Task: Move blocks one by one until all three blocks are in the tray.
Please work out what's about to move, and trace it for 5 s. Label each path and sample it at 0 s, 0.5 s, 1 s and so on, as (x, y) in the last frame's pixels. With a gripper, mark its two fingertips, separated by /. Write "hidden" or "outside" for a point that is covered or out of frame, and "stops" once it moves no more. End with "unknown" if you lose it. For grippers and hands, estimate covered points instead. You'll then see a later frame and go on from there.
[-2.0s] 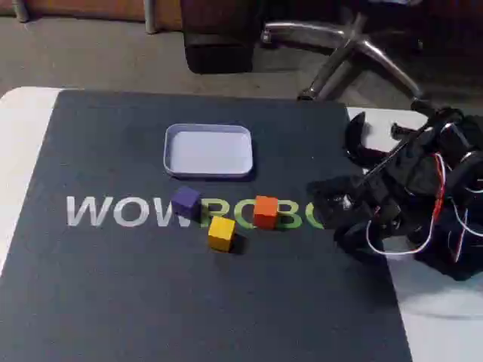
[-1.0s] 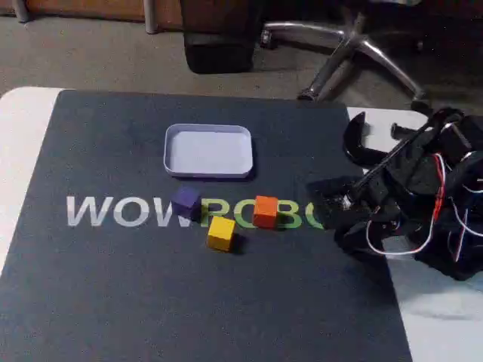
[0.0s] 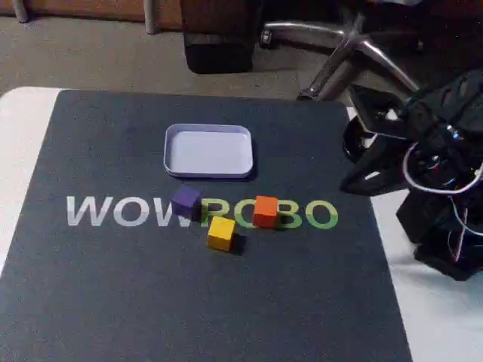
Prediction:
orange cube: (265, 212) (265, 212) (265, 212) (265, 212) (265, 212) (265, 212) (260, 214) (258, 214) (247, 202) (229, 181) (194, 166)
gripper: (343, 193)/(343, 193) (336, 170)/(336, 170) (263, 166)/(262, 166) (279, 155)/(279, 155) (271, 176)/(272, 180) (269, 186)/(277, 209) (260, 200)/(269, 225) (251, 208)/(260, 235) (248, 210)/(253, 225) (237, 187)/(231, 199) (183, 167)/(169, 173)

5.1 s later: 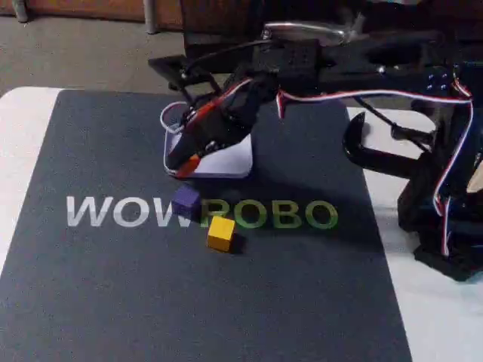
orange cube: (186, 164) (209, 155) (208, 160) (186, 160) (206, 156) (192, 157) (183, 157) stops
gripper: (184, 162)/(171, 168) (212, 153)/(199, 160) (214, 160)/(201, 167) (178, 158)/(163, 163) (212, 156)/(200, 164) (214, 155)/(197, 168) (219, 145)/(198, 177) (208, 173)/(201, 213) (198, 177)/(182, 212) (195, 191)/(181, 226) (188, 195)/(181, 210)

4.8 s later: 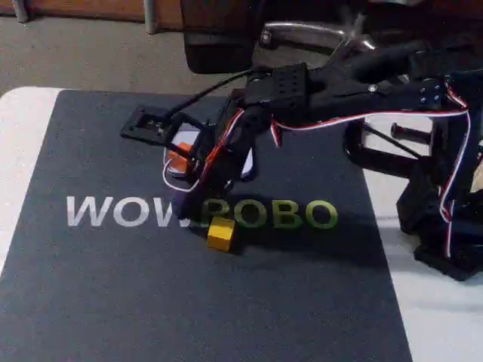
purple cube: (186, 203) (196, 191) (231, 148) (245, 130) (235, 132) (205, 133) stops
yellow cube: (221, 234) (221, 234) (221, 234) (221, 234) (221, 234) (221, 234) (221, 234) (221, 234) (222, 233) (220, 206) (216, 171)
gripper: (188, 194)/(178, 218) (189, 192)/(181, 207) (241, 136)/(234, 148) (245, 124)/(237, 136) (244, 127)/(235, 140) (243, 127)/(228, 161) (242, 165)/(250, 209) (219, 193)/(229, 238) (214, 205)/(227, 249) (207, 214)/(212, 231) (214, 169)/(208, 184)

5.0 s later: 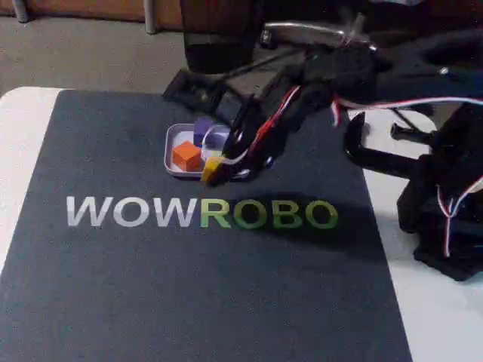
yellow cube: (216, 171) (232, 143) (208, 140) (226, 133) (232, 130) (227, 140) (223, 145) stops
gripper: (214, 169)/(208, 184) (236, 146)/(225, 157) (207, 143)/(194, 151) (223, 133)/(211, 143) (233, 132)/(223, 144) (234, 131)/(223, 143) (235, 130)/(220, 147) (237, 145)/(225, 166) (263, 178)/(263, 202) (295, 208)/(296, 208) (331, 233)/(331, 233)

